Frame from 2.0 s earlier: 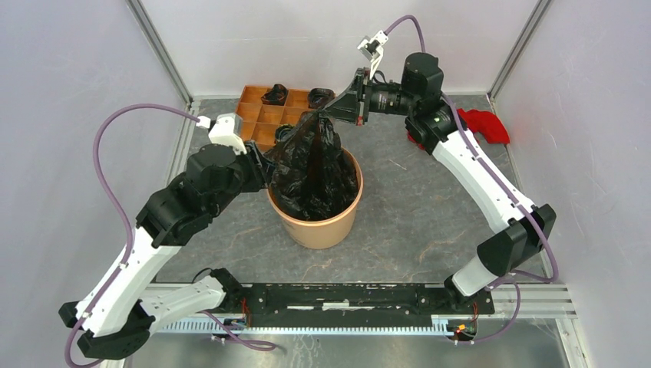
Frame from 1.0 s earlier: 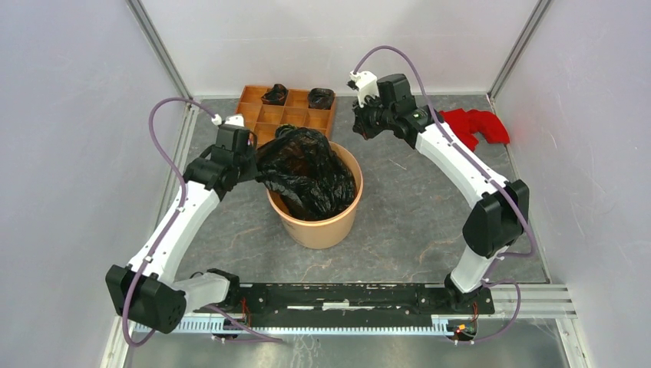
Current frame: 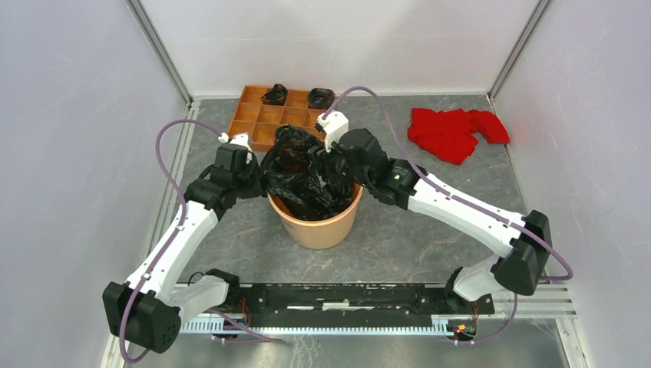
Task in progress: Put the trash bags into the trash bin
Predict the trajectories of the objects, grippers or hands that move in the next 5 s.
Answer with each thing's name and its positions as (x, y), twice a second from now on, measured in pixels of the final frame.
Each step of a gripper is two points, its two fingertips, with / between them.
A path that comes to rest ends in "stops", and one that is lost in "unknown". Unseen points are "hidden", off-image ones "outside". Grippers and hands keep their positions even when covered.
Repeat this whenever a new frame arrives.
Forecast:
robot's left gripper: (263, 186)/(263, 186) (264, 186)/(264, 186) (264, 187)/(264, 187) (254, 187)/(262, 185) (232, 175)/(256, 169) (244, 140)/(272, 140) (282, 144)/(306, 155) (282, 129)/(288, 130) (290, 142)/(294, 142) (255, 139)/(280, 139) (261, 157)/(281, 154)
robot's right gripper: (311, 167)/(327, 156) (325, 150)/(325, 150) (357, 123)/(357, 123) (354, 136)/(354, 136) (354, 136)/(354, 136) (354, 137)/(354, 137) (350, 128)/(350, 128) (357, 131)/(357, 131) (360, 155)/(360, 155) (377, 125)/(396, 114) (308, 174)/(315, 147)

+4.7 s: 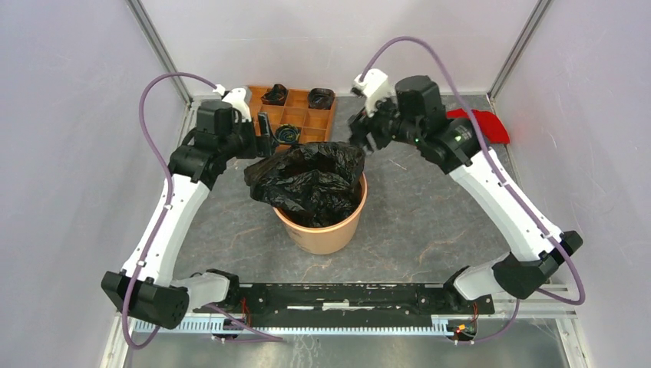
unfolded black trash bag: (309, 183) (309, 185) (309, 185) (313, 185) (316, 191) stops
robot's left gripper: (254, 143)/(277, 143) (268, 165)/(284, 162) (274, 170)/(286, 168) (274, 172)/(285, 170) (275, 171)/(284, 169) (253, 154)/(274, 152) (241, 175)/(260, 165) (265, 180)/(270, 177) (271, 186)/(271, 186) (268, 193)/(268, 193) (267, 217)/(267, 217)
robot's right gripper: (350, 138)/(368, 119) (300, 184)/(305, 161) (310, 196)/(310, 196) (328, 229)/(328, 228) (338, 241)/(338, 239) (351, 243)/(360, 222) (357, 181)/(386, 165) (358, 163)/(374, 155) (356, 169)/(362, 165) (367, 166)/(367, 166) (370, 169)/(370, 169)

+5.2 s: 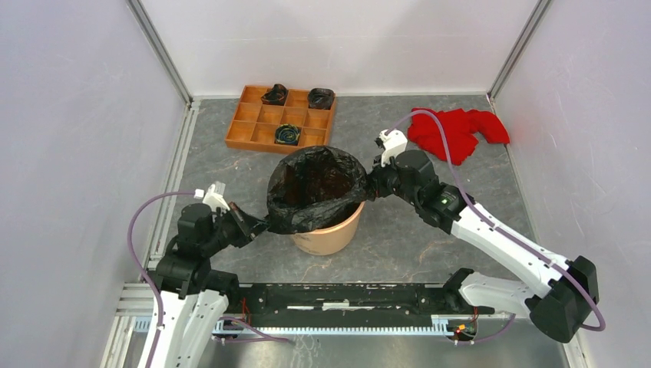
robot's right gripper: (369, 175)/(369, 175) (376, 169)/(396, 157) (316, 198)/(325, 169) (307, 228)/(308, 214) (318, 238)/(319, 234) (330, 251)/(330, 251) (337, 261)/(341, 247) (373, 214)/(391, 203) (383, 185)/(397, 181) (377, 198)/(382, 193) (372, 201)/(372, 201)

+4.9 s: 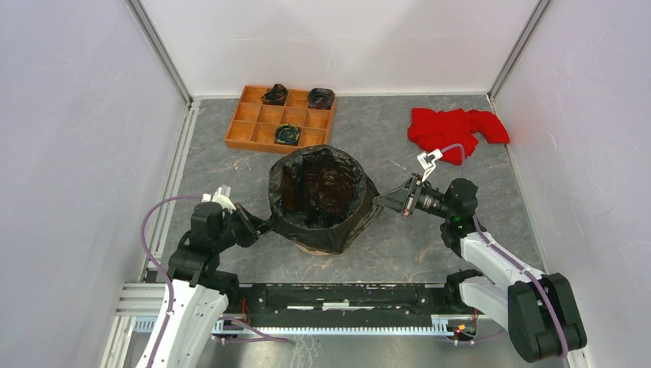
tan trash bin: (318, 202) (318, 202) (318, 202) (312, 203) (280, 205) (266, 206) (257, 207) (255, 206) (252, 204) (251, 205) (246, 205)
unfolded black trash bag: (322, 199) (320, 202) (319, 204) (312, 205) (279, 206) (266, 206) (257, 207) (255, 206) (252, 204) (251, 205) (246, 205)
robot's left gripper: (274, 225)/(274, 225) (275, 229)/(275, 229) (272, 232)/(272, 232) (242, 223)/(256, 209) (207, 176)/(232, 169) (248, 186)/(267, 183) (265, 213)/(272, 211) (270, 218)/(274, 217) (273, 218)/(276, 216) stops
robot's right gripper: (373, 199)/(373, 199) (368, 210)/(368, 210) (367, 217)/(368, 217) (357, 213)/(367, 208) (311, 230)/(321, 218) (327, 229)/(343, 213) (347, 230)/(364, 215) (347, 233)/(364, 218) (329, 202)/(345, 193) (302, 178)/(307, 176) (294, 184)/(297, 183)

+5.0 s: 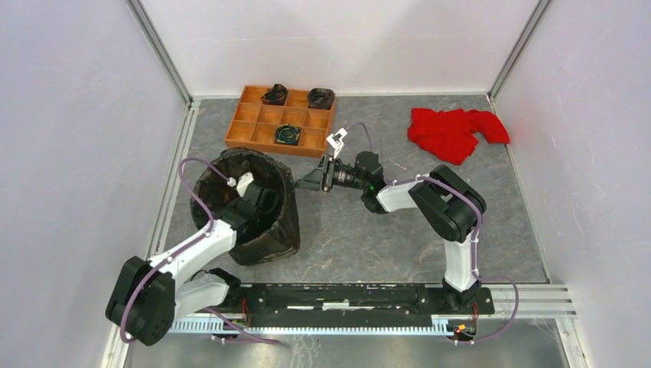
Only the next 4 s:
robot's left gripper: (273, 217)/(279, 213) (263, 225)/(280, 215) (264, 208)/(270, 204) (272, 223)/(276, 221) (266, 220)/(274, 215) (258, 206)/(274, 197) (218, 147)/(240, 145) (204, 129)/(230, 135) (180, 126)/(205, 134)
robot's right gripper: (293, 185)/(297, 184) (292, 188)/(295, 186) (293, 189)/(297, 187) (293, 188)/(297, 186) (293, 187)/(298, 184) (297, 190)/(302, 188) (326, 187)/(343, 174) (390, 173)/(418, 150) (419, 158)/(453, 136)

